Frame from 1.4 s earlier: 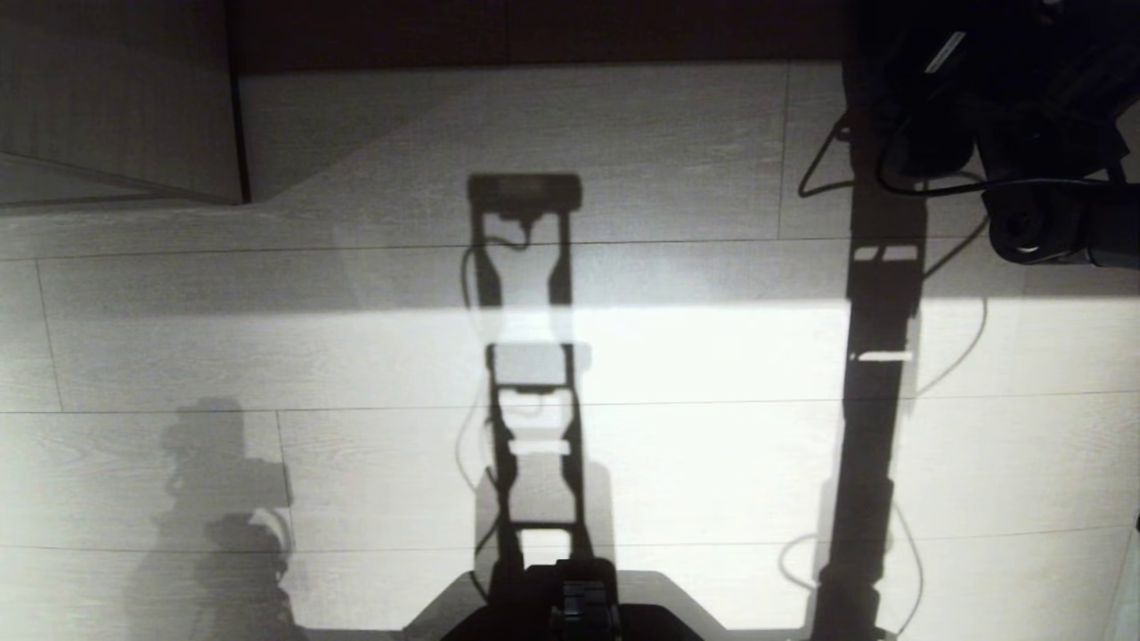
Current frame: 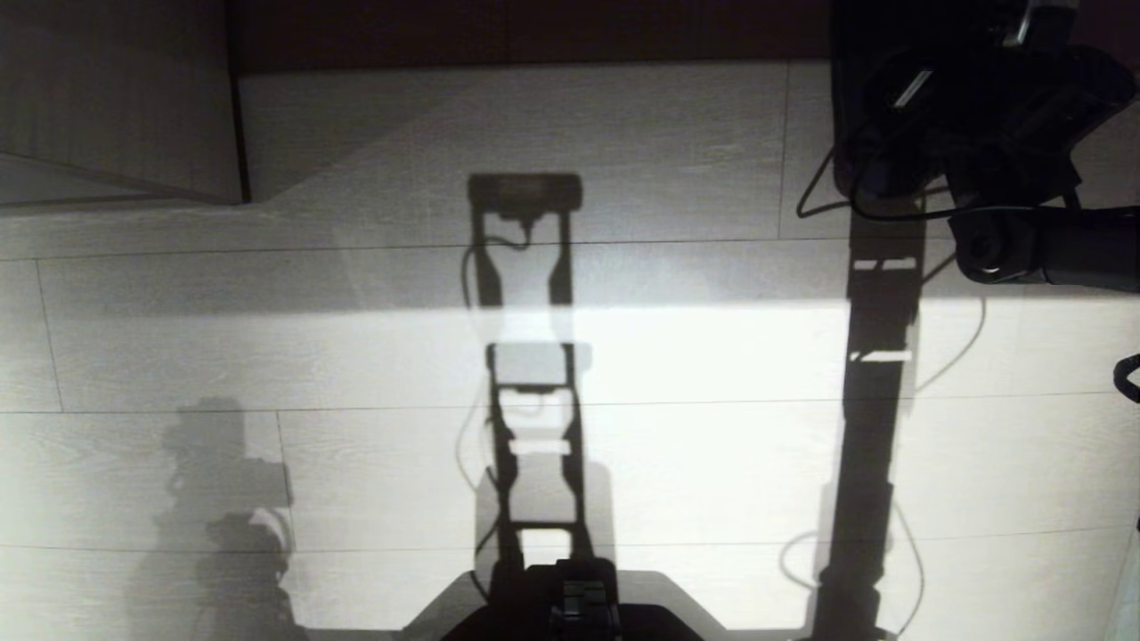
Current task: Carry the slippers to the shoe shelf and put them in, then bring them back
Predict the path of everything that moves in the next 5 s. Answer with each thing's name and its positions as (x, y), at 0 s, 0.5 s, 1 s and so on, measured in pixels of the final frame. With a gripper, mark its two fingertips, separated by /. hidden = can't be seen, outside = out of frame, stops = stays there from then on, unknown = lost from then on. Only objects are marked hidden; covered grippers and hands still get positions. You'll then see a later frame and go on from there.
grey-blue slipper: (882, 71) (879, 74) (876, 77) (873, 77) (868, 75) (869, 75) (873, 75) (873, 77) (869, 78) (864, 82) (855, 87)
grey-blue slipper: (1012, 57) (1008, 60) (1005, 62) (1002, 63) (1000, 61) (1003, 61) (1008, 61) (1008, 63) (1003, 64) (995, 67) (987, 71)
robot's right gripper: (941, 31)/(944, 31) (922, 50)/(924, 50) (909, 49)/(937, 51) (896, 41)/(964, 45) (896, 36)/(980, 44) (903, 39)/(995, 50) (911, 41)/(1004, 57) (912, 47)/(1005, 64) (899, 50)/(990, 65) (882, 55)/(970, 67) (863, 61)/(948, 66)

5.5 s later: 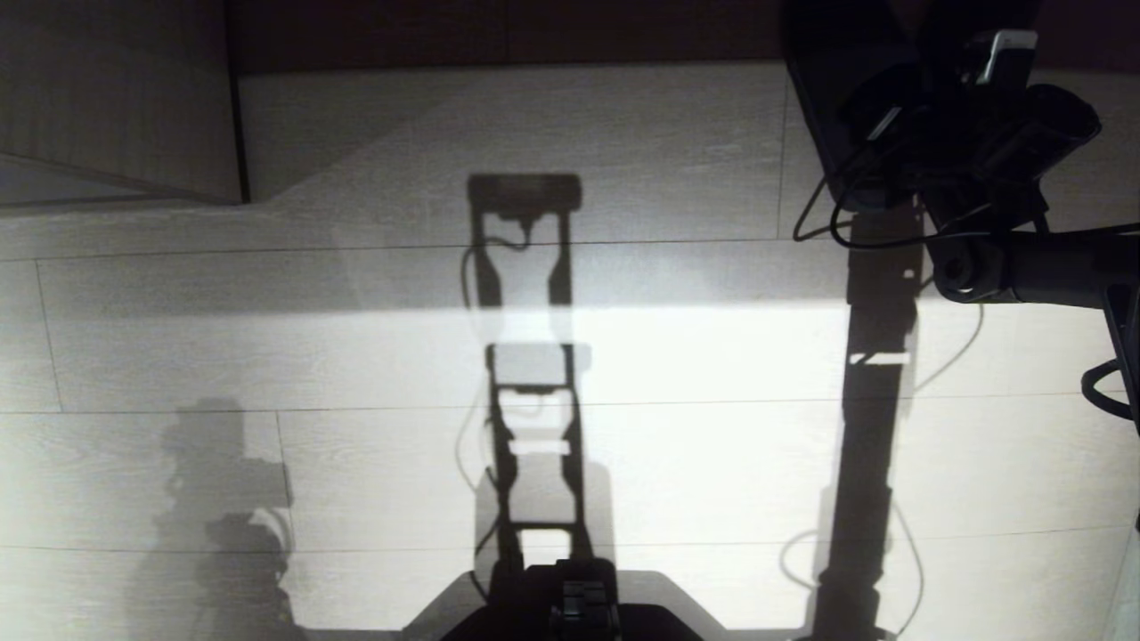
grey-blue slipper: (848, 93) (846, 93) (848, 92) (849, 91) (852, 85) (854, 77) (889, 55) (924, 42) (928, 62) (941, 82) (991, 103)
grey-blue slipper: (980, 75) (978, 75) (979, 75) (980, 75) (984, 69) (989, 63) (1026, 44) (1064, 33) (1072, 46) (1084, 58) (1114, 62)
robot's right gripper: (845, 70)/(927, 70) (840, 72)/(922, 72) (842, 70)/(924, 71) (868, 66)/(905, 66) (888, 63)/(891, 63) (894, 58)/(897, 58) (947, 16)/(949, 16) outside (980, 24)/(983, 24) (994, 58)/(997, 59) (1056, 61)/(1059, 62)

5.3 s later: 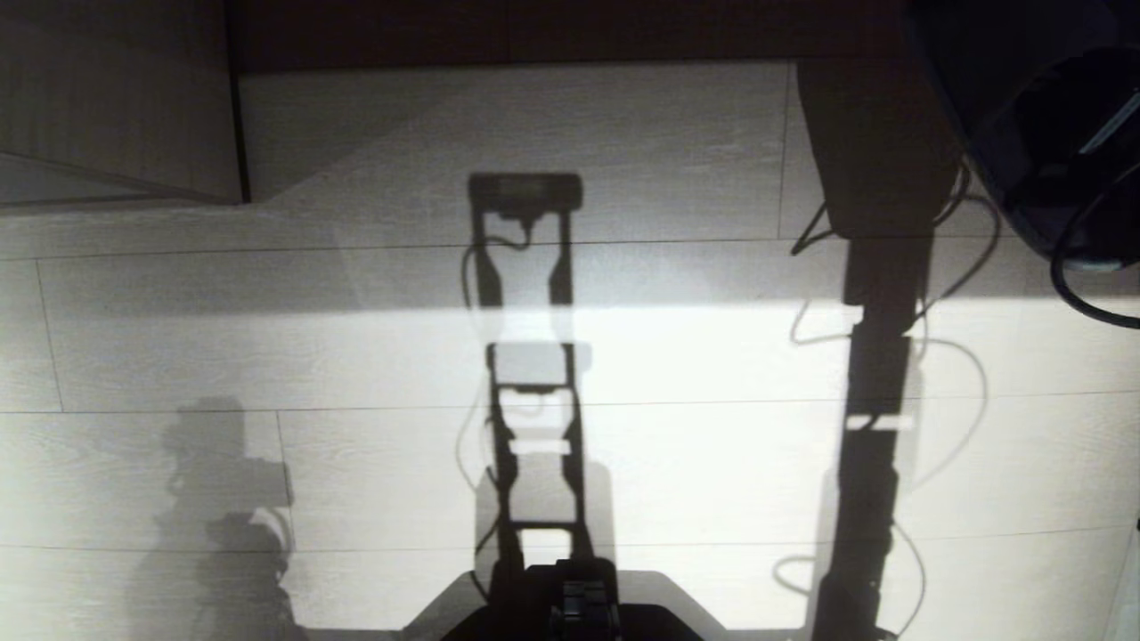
grey-blue slipper: (1021, 114) (1072, 141) (1093, 178) (1108, 250) (1118, 340) (1112, 447) (1090, 518) (1060, 560) (1043, 581) (1042, 591) (1042, 594)
grey-blue slipper: (1128, 62) hidden hidden hidden hidden hidden hidden (1138, 454) (1127, 500) (1125, 523) (1124, 530)
robot's right gripper: (1093, 63)/(1097, 64) outside outside outside outside outside outside outside outside outside outside

